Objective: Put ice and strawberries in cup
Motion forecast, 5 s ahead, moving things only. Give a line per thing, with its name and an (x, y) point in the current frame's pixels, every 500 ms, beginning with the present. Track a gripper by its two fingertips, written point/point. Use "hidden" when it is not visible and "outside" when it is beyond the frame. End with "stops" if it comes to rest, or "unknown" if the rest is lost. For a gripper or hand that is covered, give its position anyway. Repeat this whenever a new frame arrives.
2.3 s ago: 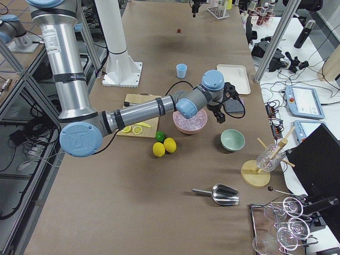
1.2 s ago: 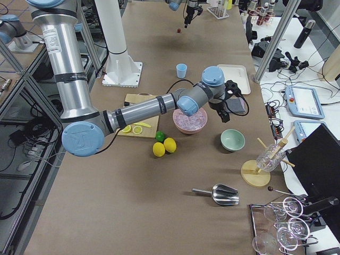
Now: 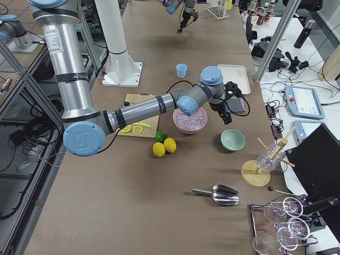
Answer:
red strawberry: (179, 31) (179, 31) (179, 31) (179, 31) (179, 31) (182, 30) (187, 29) (198, 29) (203, 33) (197, 42) (191, 51)
robot's left gripper: (183, 28)/(180, 31) (182, 29)/(178, 32) (180, 28)/(177, 32) (180, 30)/(178, 32) (179, 31)/(178, 32) (181, 31)/(180, 32) (189, 29)/(188, 30) (199, 29)/(197, 31) (204, 35)/(202, 36) (203, 44)/(200, 45) (197, 53)/(194, 53)
robot's right gripper: (216, 111)/(226, 123) (216, 112)/(226, 123) (216, 112)/(226, 124) (215, 112)/(225, 124) (216, 112)/(226, 123) (216, 111)/(226, 123) (215, 111)/(225, 122) (214, 113)/(224, 124) (214, 120)/(223, 132) (214, 126)/(223, 139) (214, 129)/(222, 142)

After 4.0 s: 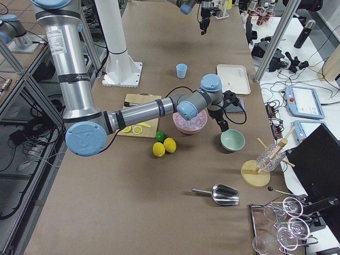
red strawberry: (203, 33) (197, 42) (191, 51) (186, 60) (183, 63) hidden hidden hidden hidden hidden hidden
robot's left gripper: (204, 35)/(202, 36) (203, 44)/(200, 45) (197, 52)/(194, 53) (188, 62)/(185, 63) (185, 64)/(182, 65) (185, 64)/(181, 65) (185, 62)/(179, 64) (194, 54)/(187, 55) (204, 42)/(198, 43) (213, 26)/(208, 28) (218, 13)/(214, 15)
robot's right gripper: (214, 120)/(223, 132) (214, 126)/(223, 139) (214, 129)/(222, 142) (214, 129)/(222, 142) (215, 130)/(222, 142) (215, 130)/(223, 143) (215, 130)/(223, 143) (214, 130)/(222, 143) (216, 132)/(223, 146) (218, 134)/(226, 150) (218, 130)/(226, 146)

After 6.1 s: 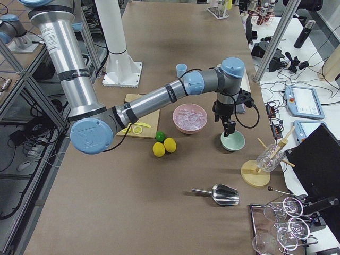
robot's left gripper: outside outside outside outside outside outside outside outside/(204, 3) outside/(206, 4) outside/(206, 3) outside/(207, 1)
robot's right gripper: (217, 122)/(226, 136) (217, 120)/(226, 133) (216, 119)/(225, 131) (216, 118)/(225, 130) (216, 118)/(224, 130) (215, 117)/(223, 130) (215, 116)/(223, 129) (215, 118)/(223, 131) (219, 129)/(227, 142) (220, 136)/(227, 150) (219, 139)/(225, 153)

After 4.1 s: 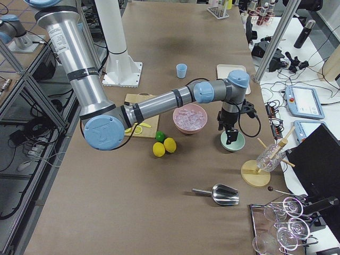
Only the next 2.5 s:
robot's right gripper: (221, 132)/(228, 145) (219, 138)/(226, 151) (219, 139)/(225, 153) (216, 137)/(222, 152) (209, 138)/(214, 153) (208, 137)/(213, 152)

